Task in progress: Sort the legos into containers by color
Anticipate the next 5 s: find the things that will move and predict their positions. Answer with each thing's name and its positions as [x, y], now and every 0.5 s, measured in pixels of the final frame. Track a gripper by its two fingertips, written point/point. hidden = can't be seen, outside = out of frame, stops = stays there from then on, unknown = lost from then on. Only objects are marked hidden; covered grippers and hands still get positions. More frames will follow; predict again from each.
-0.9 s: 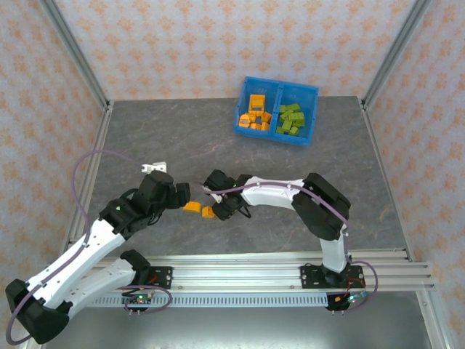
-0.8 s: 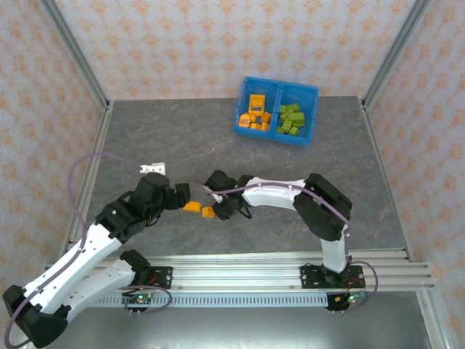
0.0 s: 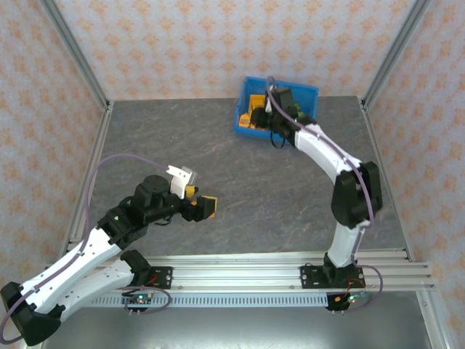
small orange lego brick: [208, 212] [208, 212] [208, 212] hidden hidden hidden hidden hidden hidden [247, 122] [247, 122]
robot's left gripper: [199, 189]/[216, 199] [195, 187]/[217, 197] [194, 194]/[217, 201] [201, 204]/[218, 206] [204, 212]/[219, 214] [209, 208]/[220, 209] [239, 136]/[249, 138] [255, 112]/[263, 113] [249, 107]/[266, 110] [203, 132]/[225, 133] [171, 204]/[197, 202]
robot's right gripper: [253, 117]/[259, 118] [247, 100]/[258, 103] [251, 113]/[264, 116] [265, 152]/[284, 156] [274, 160]/[294, 165] [273, 160]/[294, 165] [281, 155]/[300, 161] [280, 156]/[300, 161] [281, 156]/[301, 162] [280, 156]/[300, 161] [277, 157]/[297, 162]

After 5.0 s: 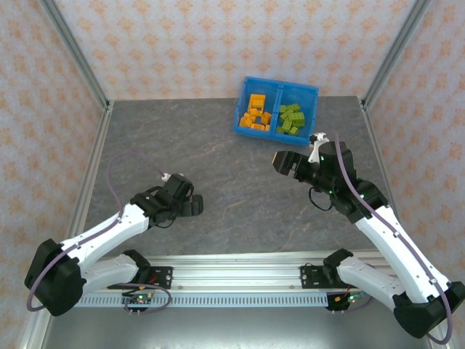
robot's left gripper: [171, 204]/[197, 203] [179, 209]/[204, 208] [184, 208]/[199, 208] [202, 179]/[217, 179] [242, 115]/[256, 116] [259, 99]/[271, 101] [255, 101]/[271, 104] [210, 124]/[231, 127] [152, 165]/[182, 165] [128, 177]/[156, 173] [136, 165]/[161, 162]
robot's right gripper: [277, 157]/[297, 162] [277, 157]/[297, 162] [277, 157]/[297, 163] [275, 158]/[295, 163] [272, 160]/[292, 164] [273, 159]/[294, 163] [273, 159]/[294, 163] [299, 161]/[323, 169] [327, 168]/[352, 178] [325, 163]/[349, 172] [323, 160]/[347, 169]

